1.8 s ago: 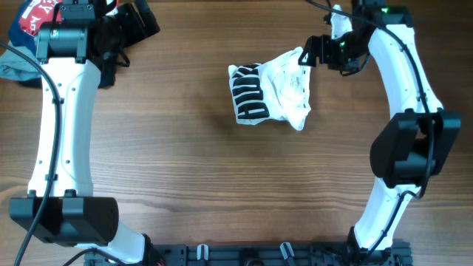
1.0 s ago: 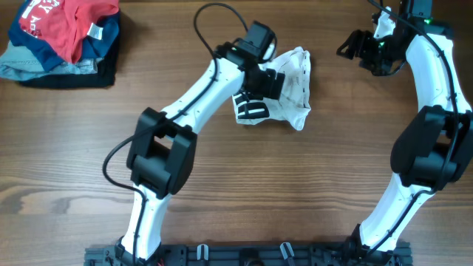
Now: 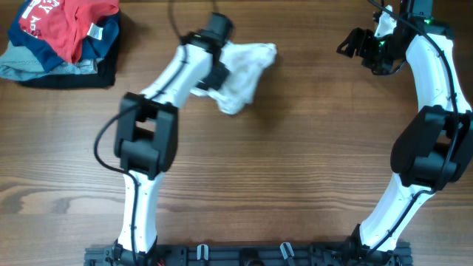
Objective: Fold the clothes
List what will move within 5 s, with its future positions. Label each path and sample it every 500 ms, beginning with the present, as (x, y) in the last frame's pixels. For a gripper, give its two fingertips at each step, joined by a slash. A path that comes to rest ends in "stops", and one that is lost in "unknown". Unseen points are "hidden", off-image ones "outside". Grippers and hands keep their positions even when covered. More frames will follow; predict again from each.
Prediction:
white shirt with black print: (231, 75) (193, 66) (186, 64) (184, 61) (179, 46) hidden hidden (49, 16) (49, 17) (51, 20) (56, 23)
robot's left gripper: (186, 61)/(212, 80) (182, 37)/(213, 54) (207, 64)/(237, 74) (202, 64)/(219, 70) (194, 52)/(195, 53) outside outside (54, 1)/(55, 1) (78, 10)/(114, 4) outside (38, 23)/(68, 8)
robot's right gripper: (339, 50)/(361, 62) (338, 50)/(362, 63) (338, 50)/(361, 63) (337, 52)/(361, 66) (337, 53)/(360, 66) (337, 55)/(360, 68) (330, 55)/(354, 68) (328, 53)/(352, 65) (316, 53)/(341, 64) stops

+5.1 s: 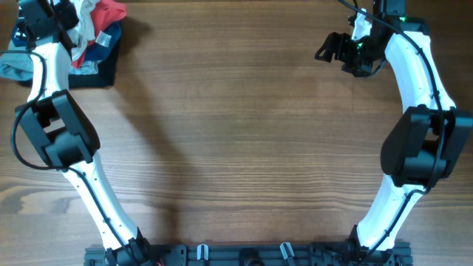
robot's left gripper: (39, 25)/(69, 10) (34, 17)/(68, 1) (55, 49)/(91, 29) (59, 81)/(101, 55) (32, 130)/(79, 96) (28, 131)/(76, 96) (46, 78)/(91, 55) (91, 142)/(128, 127) (95, 148)/(131, 135) (99, 149)/(135, 137) (101, 148)/(136, 137)
robot's right gripper: (317, 57)/(341, 68) (315, 56)/(342, 68) (315, 57)/(342, 69) (317, 44)/(345, 53) stops

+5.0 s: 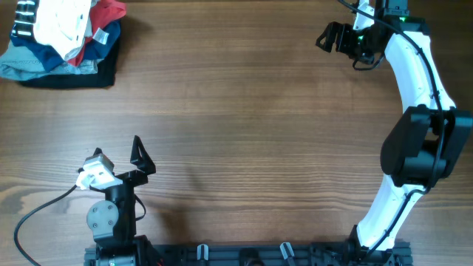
robot's right gripper: (318, 43)/(346, 52) (318, 43)/(346, 52) (318, 28)/(350, 29) (337, 15)/outside (324, 106)/(368, 91) (324, 138)/(365, 128) (321, 143)/(360, 132) stops

